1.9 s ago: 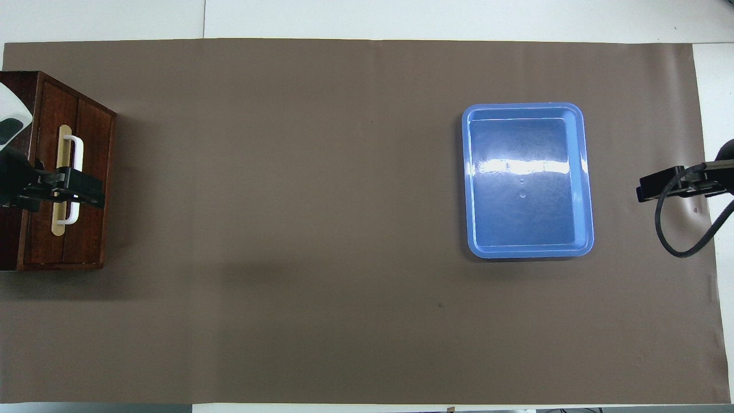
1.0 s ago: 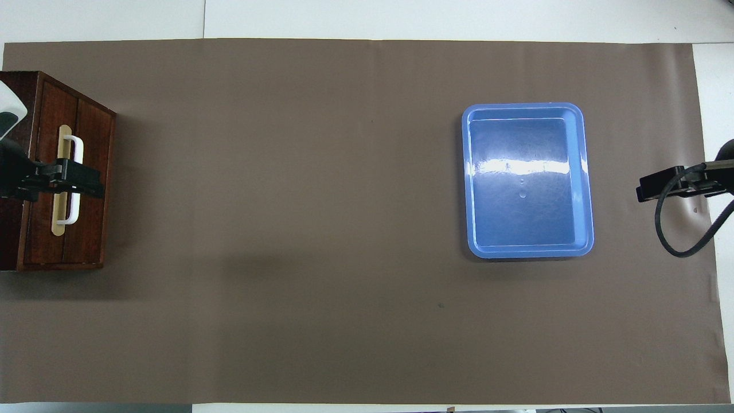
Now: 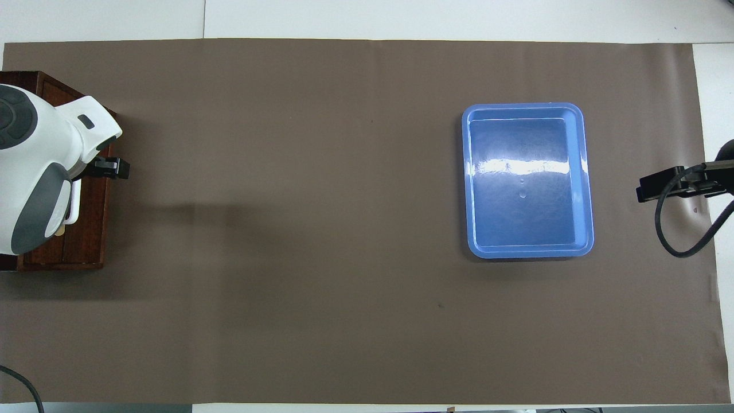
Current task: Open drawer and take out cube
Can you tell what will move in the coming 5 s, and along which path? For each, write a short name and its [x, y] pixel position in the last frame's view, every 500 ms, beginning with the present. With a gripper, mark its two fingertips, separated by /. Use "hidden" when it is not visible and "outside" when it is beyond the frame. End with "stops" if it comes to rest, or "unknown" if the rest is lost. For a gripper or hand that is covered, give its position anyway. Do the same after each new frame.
wooden drawer with white handle: [53, 172] [53, 172] [53, 172] [53, 172] [53, 172] [53, 172] [67, 172] [85, 172] stops
robot's left gripper: [110, 171]/[52, 165] [118, 177]/[62, 171] [124, 181]/[69, 173] [121, 183]/[68, 176] [124, 182]/[72, 176] [139, 179]/[88, 172] [169, 178]/[119, 169] [200, 182]/[153, 170] [202, 183]/[155, 170] [204, 172]/[151, 162] [146, 136]/[90, 155]

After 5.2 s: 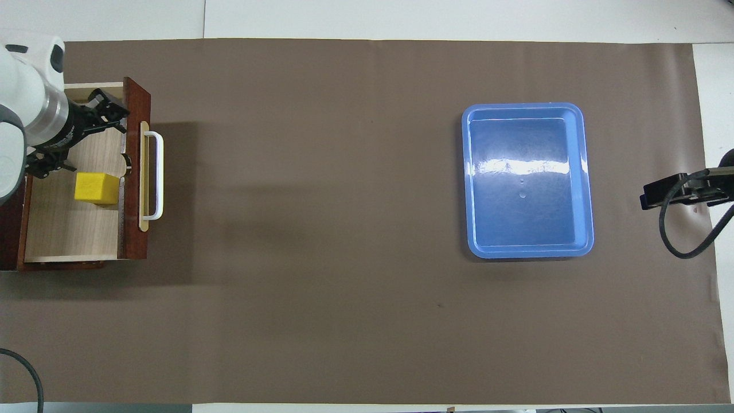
yellow cube: [97, 188] [97, 188] [97, 188] [97, 188] [96, 192] [90, 183] [119, 163] [215, 168] [293, 186] [322, 188] [325, 186]
robot's left gripper: [114, 127]/[68, 163] [69, 130]/[60, 180] [70, 161]/[67, 209] [79, 169]/[78, 216] [84, 177]/[83, 213] [85, 175]/[86, 202] [73, 139]/[73, 171] [213, 155]/[215, 187] [304, 182]/[309, 212] [306, 176]/[313, 205] [308, 173]/[315, 202]
robot's right gripper: [707, 199]/[646, 202] [707, 199]/[646, 202] [707, 203]/[646, 209] [707, 203]/[647, 209] [707, 203]/[647, 209] [707, 203]/[647, 209] [716, 205]/[655, 209] [720, 216]/[658, 198] [668, 224]/[622, 179] [611, 216]/[582, 166] [557, 193]/[542, 141]

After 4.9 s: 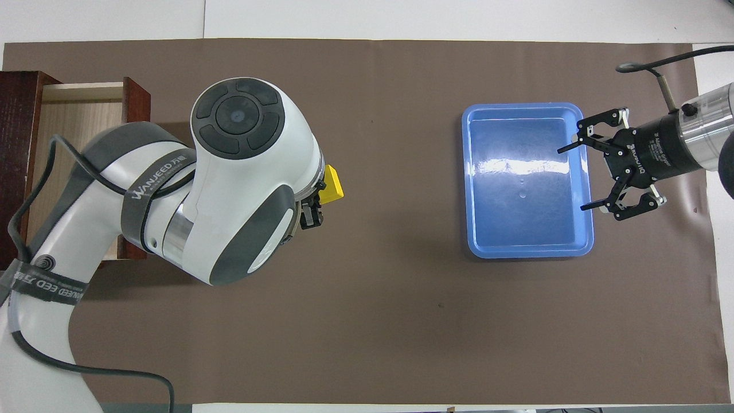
yellow cube: [325, 186] [332, 184] [340, 182] [352, 179] [369, 185] [371, 182] stops
robot's left gripper: [308, 173]/[315, 202] [312, 172]/[320, 201] [324, 170]/[331, 199] [337, 167]/[344, 196] [355, 172]/[362, 199] [357, 168]/[363, 196] stops
robot's right gripper: [563, 195]/[547, 144] [486, 179]/[478, 127] [447, 184]/[436, 135] [414, 189]/[399, 142] [410, 199]/[390, 154] [415, 194]/[394, 150] [410, 190]/[392, 145] [392, 188]/[376, 143] [385, 192]/[368, 147] [384, 193]/[368, 148] [383, 192]/[369, 155]

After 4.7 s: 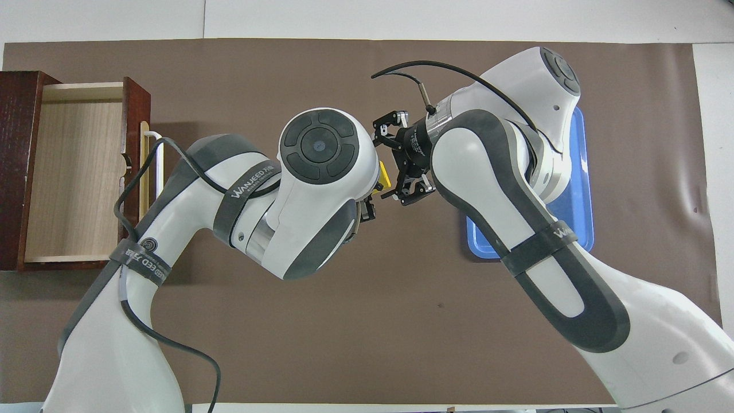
wooden drawer with white handle: [88, 172] [88, 172] [88, 172] [88, 172] [88, 172] [88, 172] [88, 172] [88, 172] [85, 172] [76, 172] [62, 172]
yellow cube: [373, 179] [371, 175] [372, 173] [391, 157] [412, 143] [469, 145] [523, 164] [540, 193] [547, 203] stops
robot's left gripper: [357, 167]/[364, 194] [354, 164]/[362, 191] [354, 163]/[363, 191] [359, 154]/[368, 186] [337, 141]/[353, 187] [269, 132]/[285, 176] [194, 122]/[206, 165] [153, 126]/[159, 171] [139, 126]/[140, 171] [118, 127]/[116, 172] [80, 130]/[75, 175]
robot's right gripper: [385, 194]/[369, 151] [379, 188]/[369, 160] [379, 187]/[370, 161] [391, 176]/[383, 149] [418, 159]/[412, 132] [488, 149]/[485, 122] [529, 190]/[525, 166] [546, 211]/[540, 188] [546, 216]/[541, 193] [548, 214]/[545, 191] [544, 219]/[540, 197]

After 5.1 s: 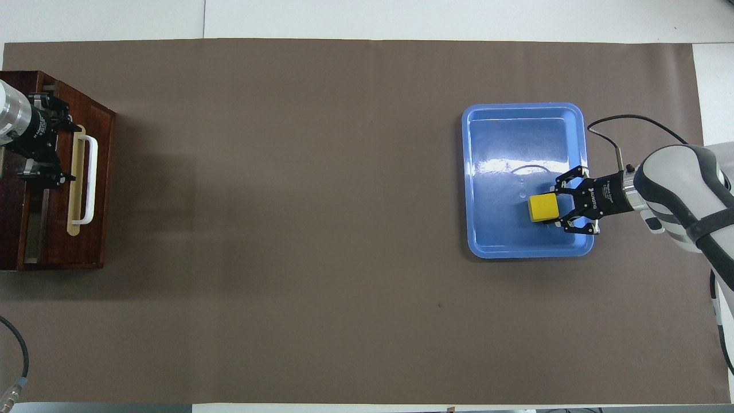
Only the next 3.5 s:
robot's left gripper: [71, 130]/[67, 175] [57, 132]/[51, 178] [57, 133]/[51, 179] [43, 138]/[21, 189] [95, 167]/[42, 203] [104, 199]/[42, 211] [98, 206]/[35, 215] [115, 207]/[52, 213]
robot's right gripper: [544, 220]/[540, 197] [546, 224]/[540, 190] [568, 216]/[558, 174] [655, 218]/[626, 170] [719, 229]/[664, 191] outside/[676, 208] outside/[680, 209] outside/[675, 208]

